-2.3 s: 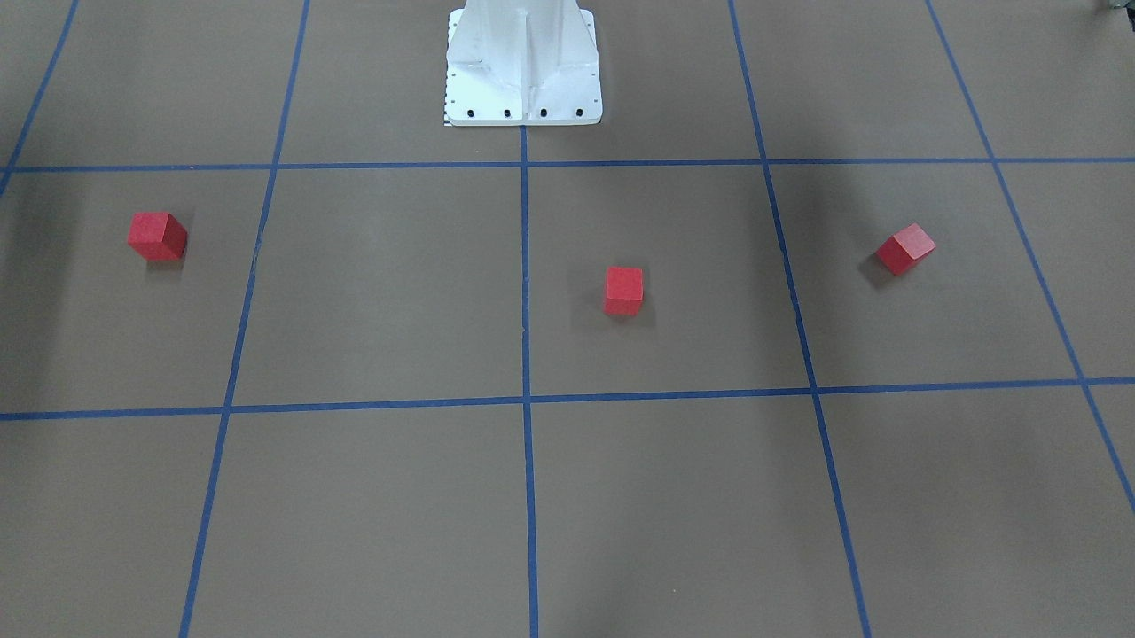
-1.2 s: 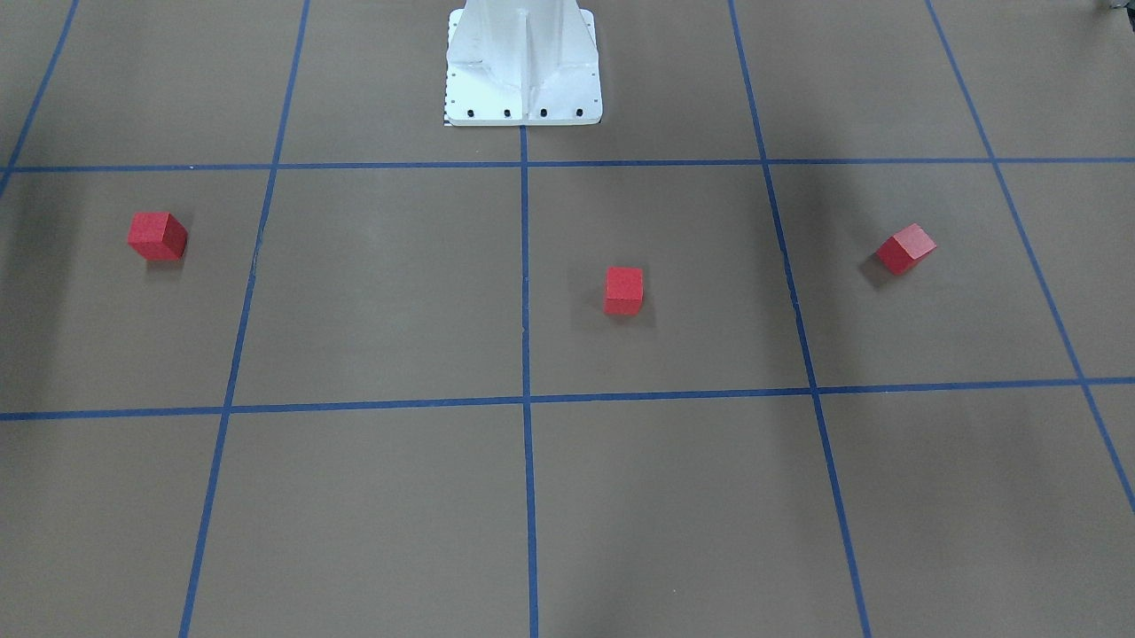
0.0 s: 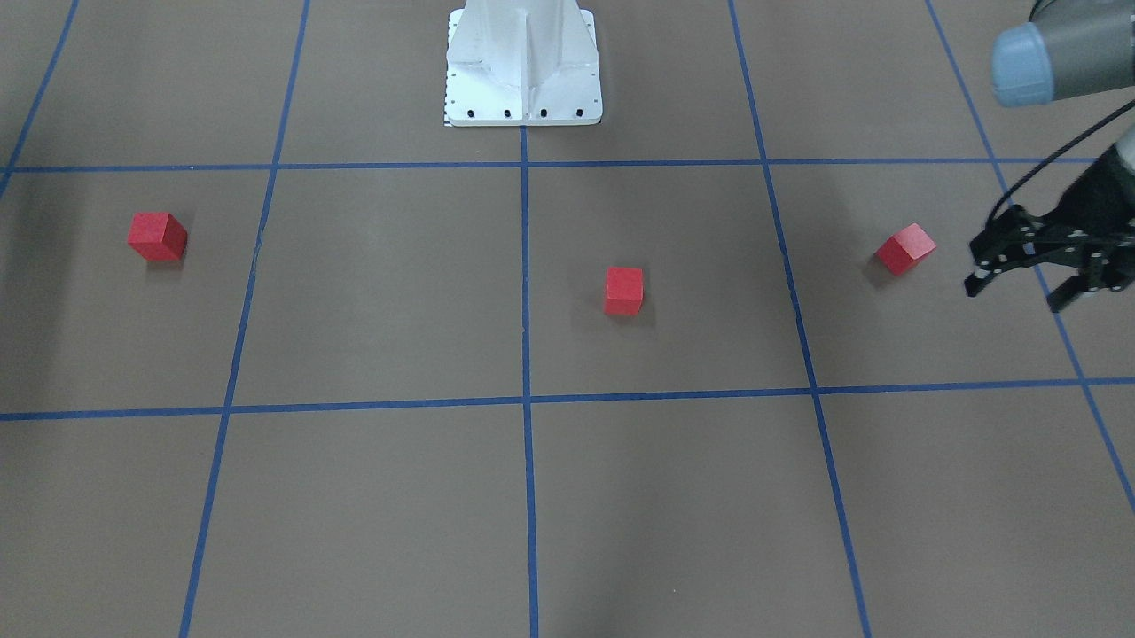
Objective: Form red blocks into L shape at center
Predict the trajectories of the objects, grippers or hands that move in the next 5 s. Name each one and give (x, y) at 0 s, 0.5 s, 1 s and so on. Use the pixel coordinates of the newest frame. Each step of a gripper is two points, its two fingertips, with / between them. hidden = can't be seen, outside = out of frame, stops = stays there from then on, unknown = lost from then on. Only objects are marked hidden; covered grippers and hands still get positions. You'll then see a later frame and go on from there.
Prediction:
red block: (622, 291) (622, 291) (622, 291) (622, 291) (622, 291) (622, 291) (622, 291) (598, 310) (568, 334) (540, 355) (535, 360)
robot's left gripper: (1049, 305)/(971, 291) (785, 285)/(718, 280) (684, 268)/(622, 264) (652, 282)/(590, 279) (657, 289)/(596, 287) (649, 288)/(590, 285) (643, 296)/(591, 294) (635, 303)/(600, 302) (582, 332)/(545, 332) (558, 360)/(520, 362) (548, 370)/(511, 372)

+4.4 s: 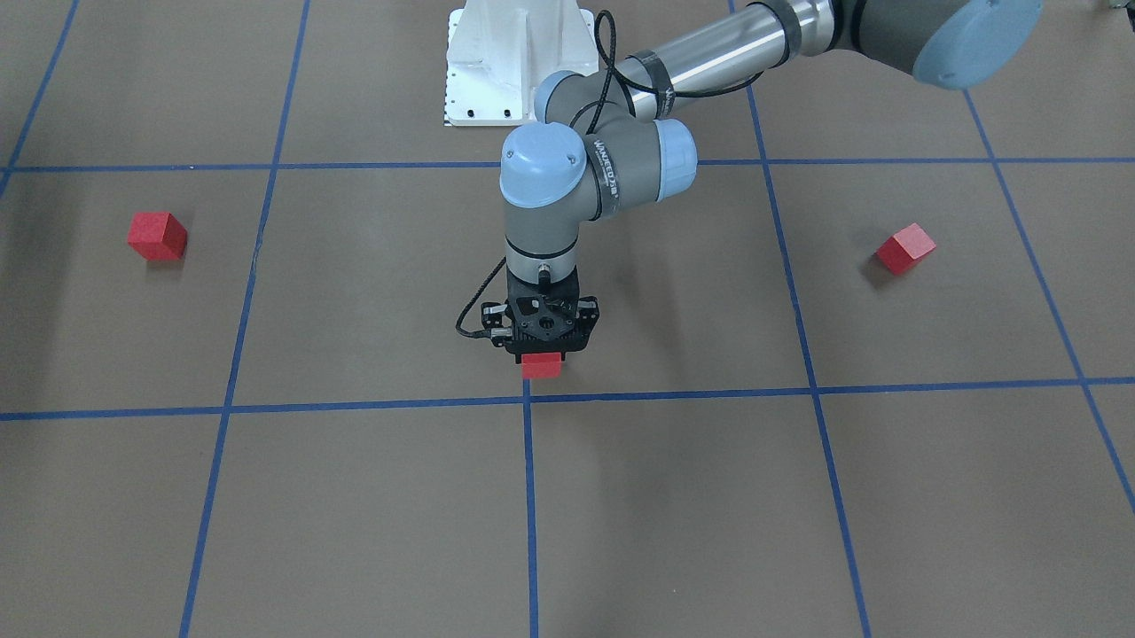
robot's left gripper: (559, 358)/(521, 359) (549, 370)/(512, 372) (552, 364)/(501, 366) (548, 360)/(482, 360) (595, 344)/(525, 344) (734, 336)/(666, 339) (791, 331)/(724, 332) stops
robot's right gripper: outside outside outside outside outside (45, 312)/outside (105, 294)/(43, 302) (146, 253)/(82, 258) (173, 244)/(109, 249) (175, 242)/(111, 247) (185, 241)/(123, 246)

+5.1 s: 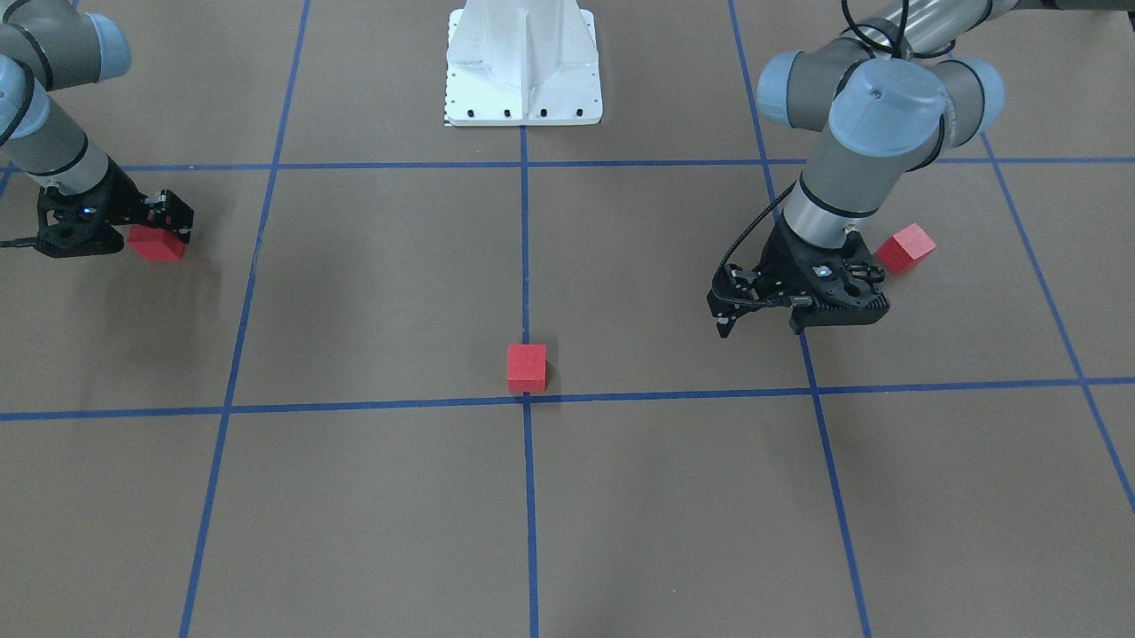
red block: (156, 236) (159, 236) (162, 237) (194, 246) (246, 261) (341, 268) (454, 271) (498, 285) (520, 300) (523, 312) (525, 322)
robot's left gripper: (791, 331)/(724, 333) (791, 331)/(725, 333) (791, 331)/(724, 333) (792, 331)/(725, 333) (804, 329)/(738, 331) (836, 330)/(771, 329) (872, 329)/(807, 325) stops
robot's right gripper: (186, 241)/(124, 245) (188, 238)/(130, 243) (186, 234)/(144, 238) (186, 235)/(151, 239) (242, 257)/(207, 265) (385, 255)/(348, 261) (482, 262)/(445, 267) (533, 289)/(497, 291) (539, 300)/(503, 301) (542, 311)/(507, 311) (543, 322)/(507, 323)

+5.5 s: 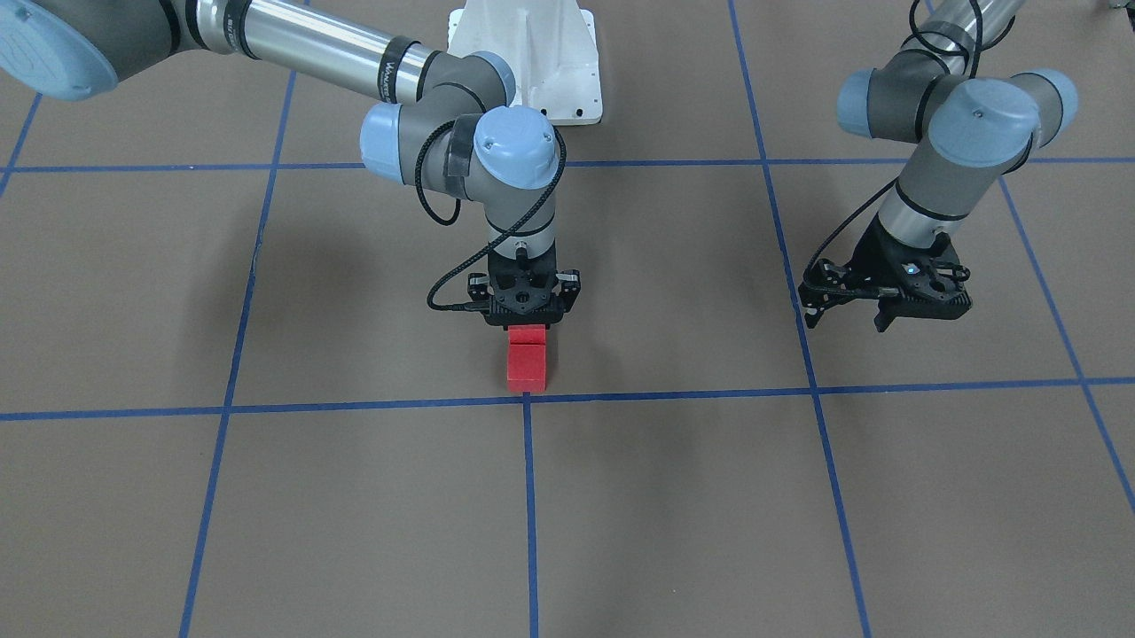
robot's left gripper: (875, 328)/(811, 324) (876, 328)/(811, 324) (876, 329)/(812, 325) (876, 329)/(812, 325) (877, 330)/(813, 326) (900, 310)/(837, 306) (956, 250)/(894, 248) (974, 239)/(921, 252) (968, 249)/(920, 264) (945, 245)/(897, 259) (944, 239)/(896, 254)
robot's right gripper: (544, 328)/(509, 329) (544, 329)/(508, 331) (544, 329)/(508, 332) (552, 328)/(501, 331) (556, 328)/(501, 332) (557, 322)/(491, 326) (516, 315)/(447, 317) (503, 316)/(434, 316) stops

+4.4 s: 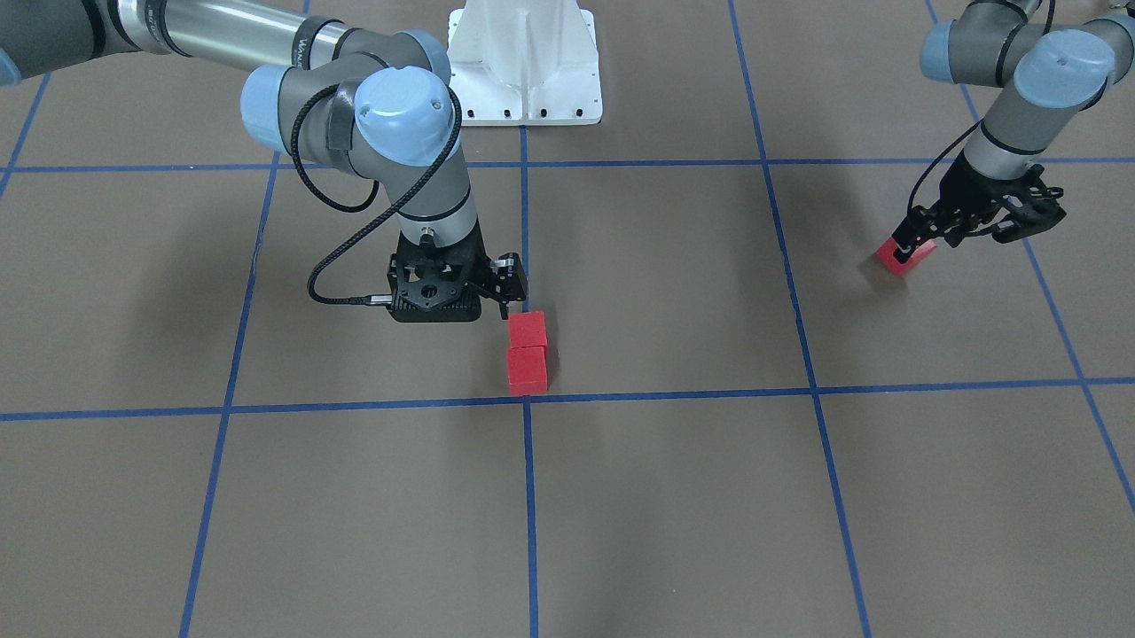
red block: (904, 250) (904, 250) (904, 250) (904, 250) (904, 250) (904, 250) (889, 271) (846, 305) (747, 351) (692, 351) (638, 351)
robot's left gripper: (947, 245)/(899, 260) (943, 240)/(896, 255) (938, 237)/(890, 252) (929, 236)/(881, 250) (928, 238)/(880, 252) (926, 242)/(882, 254) (912, 252)/(884, 261) (862, 294)/(835, 311) (742, 338)/(722, 366) (670, 348)/(657, 380) (627, 345)/(616, 378)
robot's right gripper: (502, 316)/(434, 317) (501, 317)/(432, 317) (496, 318)/(427, 318) (493, 319)/(424, 319) (494, 319)/(425, 319) (494, 319)/(425, 319) (492, 319)/(424, 320) (487, 322)/(419, 323) (423, 321)/(352, 323) (367, 286)/(298, 290) (378, 277)/(310, 281)

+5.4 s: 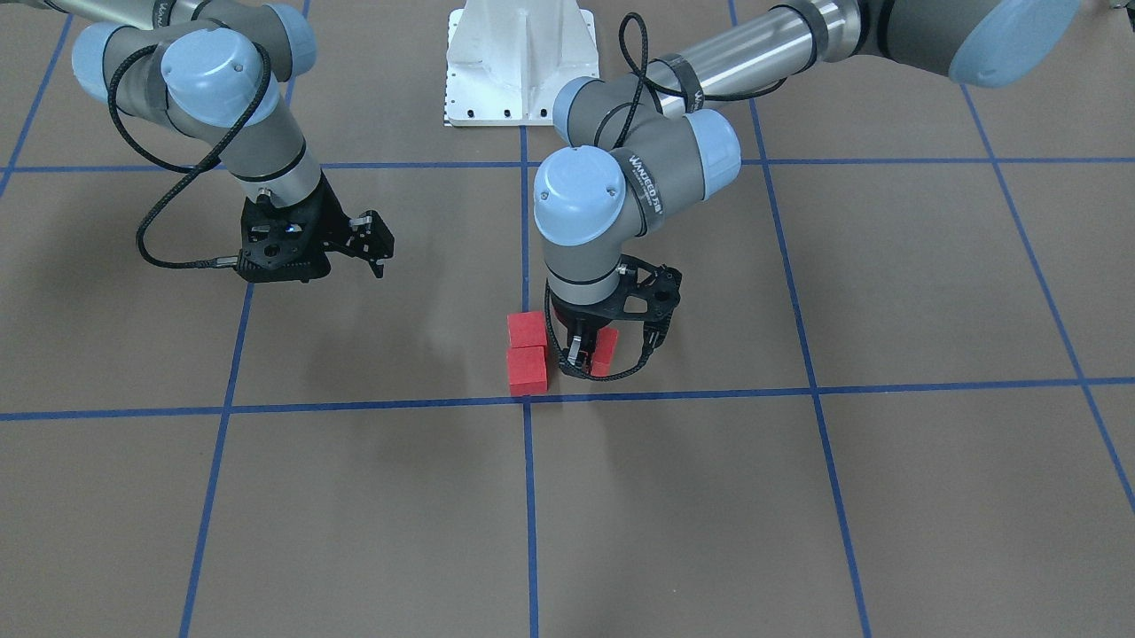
red block: (596, 351) (590, 365) (585, 375) (581, 377) (576, 375) (572, 372) stops
robot's left gripper: (596, 337)/(585, 370) (592, 347)/(585, 383) (584, 364)/(581, 400) (582, 364)/(579, 399) (576, 360)/(572, 395) (572, 356)/(568, 391) (569, 353)/(565, 388) (567, 351)/(562, 385) (565, 346)/(560, 386) (567, 335)/(558, 393) (578, 342)/(572, 401)

